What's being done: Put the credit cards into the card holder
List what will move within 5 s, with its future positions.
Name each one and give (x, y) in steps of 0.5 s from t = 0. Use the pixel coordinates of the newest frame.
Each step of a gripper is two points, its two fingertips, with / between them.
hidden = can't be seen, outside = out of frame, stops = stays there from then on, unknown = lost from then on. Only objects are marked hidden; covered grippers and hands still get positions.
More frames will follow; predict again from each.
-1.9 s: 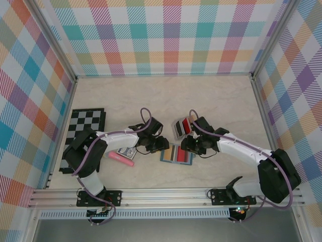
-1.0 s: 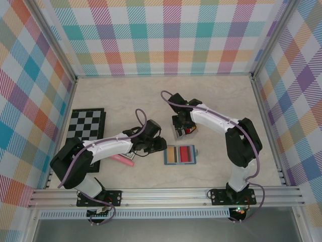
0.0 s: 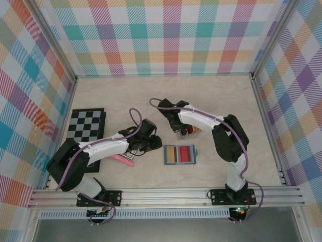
black credit card: (183, 130) (182, 129) (180, 127) (177, 125) (175, 123) (176, 123) (185, 136) (193, 150) stops
robot's left gripper: (154, 146)/(159, 144) (154, 146)/(159, 144) (155, 136)/(163, 132) (171, 126)/(174, 120) (174, 120)/(174, 120) (174, 121)/(174, 121) (161, 137)/(168, 131) (158, 155)/(166, 152) (161, 156)/(167, 154) (163, 156)/(167, 154) (164, 155)/(167, 155)
robot's right gripper: (183, 125)/(185, 125) (184, 124)/(184, 124) (182, 123)/(182, 123) (180, 122)/(180, 123) (179, 121)/(180, 122) (178, 121)/(179, 123) (187, 133)/(188, 133) (194, 146)/(195, 147) stops

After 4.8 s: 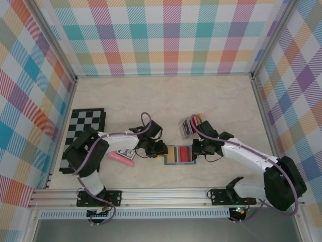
black credit card: (194, 153) (192, 150) (194, 152) (194, 151) (194, 152) (192, 149) (183, 148) (182, 149) (186, 150) (183, 152) (182, 153)
robot's left gripper: (163, 155)/(167, 154) (164, 155)/(166, 155) (164, 155)/(166, 155) (164, 155)/(166, 155) (164, 155)/(166, 155) (164, 155)/(166, 155) (164, 155)/(166, 154) (159, 150)/(163, 149) (159, 149)/(165, 147) (161, 151)/(167, 150) (163, 154)/(167, 152)
robot's right gripper: (195, 149)/(195, 149) (193, 147)/(193, 147) (195, 149)/(196, 149) (194, 149)/(195, 149) (195, 148)/(195, 149) (192, 147)/(193, 147) (184, 144)/(185, 144) (183, 146)/(184, 147) (188, 147)/(188, 148) (185, 150)/(185, 150) (184, 150)/(184, 150)

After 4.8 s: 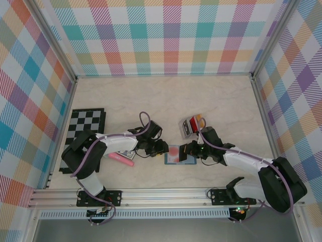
black credit card: (183, 153) (181, 152) (180, 153) (179, 153) (179, 153) (178, 153) (180, 153) (178, 153) (176, 153) (174, 153) (172, 153)
robot's right gripper: (185, 150)/(186, 151) (182, 150)/(183, 150) (182, 151)/(182, 151) (180, 150)/(181, 151) (181, 151)/(182, 152) (179, 151)/(180, 151) (177, 152)/(181, 153) (182, 154)/(184, 155) (177, 153)/(178, 154) (177, 152)/(182, 153) (177, 152)/(179, 152)

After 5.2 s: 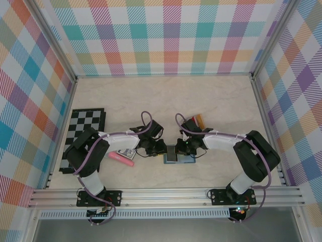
robot's left gripper: (163, 154)/(166, 153) (158, 152)/(161, 152) (166, 137)/(172, 136) (177, 129)/(183, 127) (180, 130)/(184, 129) (178, 129)/(182, 128) stops
robot's right gripper: (176, 153)/(177, 153) (183, 145)/(188, 145) (199, 121)/(207, 122) (200, 121)/(209, 122) (199, 122)/(207, 123) (196, 123)/(205, 122) (198, 122)/(205, 122) (199, 121)/(205, 121) (200, 120)/(203, 120) (201, 119)/(203, 118) (198, 116)/(198, 116)

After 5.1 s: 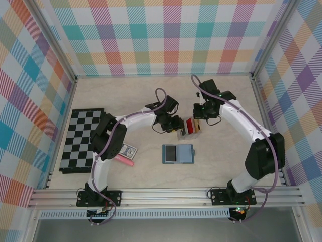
gold credit card: (197, 123) (188, 127) (183, 127) (181, 130) (176, 146) (174, 153) (175, 153) (175, 153) (175, 153) (178, 152) (184, 153)
robot's left gripper: (176, 130)/(181, 128) (169, 128)/(176, 124) (178, 128)/(180, 125) (179, 127)/(179, 127) (172, 145)/(172, 145) (170, 151)/(170, 151) (173, 150)/(173, 150) (172, 151)/(172, 151) (172, 150)/(172, 150) (175, 150)/(175, 150) (180, 151)/(180, 151)
robot's right gripper: (197, 116)/(197, 116) (191, 125)/(192, 125) (185, 126)/(186, 126) (186, 128)/(189, 130) (189, 147)/(200, 151) (188, 151)/(196, 153) (192, 152)/(195, 153) stops

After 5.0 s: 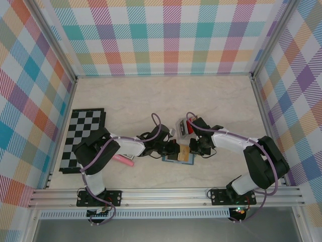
clear plastic box of cards: (188, 128) (188, 128) (188, 128) (188, 128) (188, 128) (189, 128) (190, 128) (192, 128) (194, 128) (195, 128) (198, 128)
robot's left gripper: (180, 151)/(180, 151) (181, 152)/(184, 152) (176, 153)/(181, 152) (173, 145)/(180, 144) (162, 130)/(169, 126) (162, 130)/(168, 126) (160, 132)/(166, 127) (159, 133)/(166, 129) (161, 132)/(167, 128) stops
robot's right gripper: (192, 152)/(194, 153) (192, 152)/(194, 153) (193, 152)/(195, 153) (192, 137)/(200, 138) (186, 126)/(193, 126) (182, 126)/(188, 125) (185, 126)/(190, 125) (187, 125)/(190, 124) (186, 126)/(191, 124) (187, 126)/(192, 125) (190, 126)/(193, 125)

